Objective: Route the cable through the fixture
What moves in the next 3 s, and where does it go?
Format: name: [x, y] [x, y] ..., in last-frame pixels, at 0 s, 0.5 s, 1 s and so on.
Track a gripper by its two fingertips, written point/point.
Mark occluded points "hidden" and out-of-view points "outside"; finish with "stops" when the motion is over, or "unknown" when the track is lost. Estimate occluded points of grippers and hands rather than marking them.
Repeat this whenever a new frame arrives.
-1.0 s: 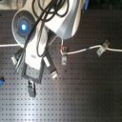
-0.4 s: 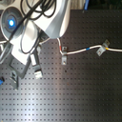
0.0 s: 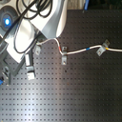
robot's right gripper: [35, 43]/[36, 42] [35, 46]/[36, 45] [35, 46]/[36, 46] [36, 45]/[37, 45] [36, 43]/[37, 43] [36, 41]/[37, 41] [35, 38]/[36, 38]

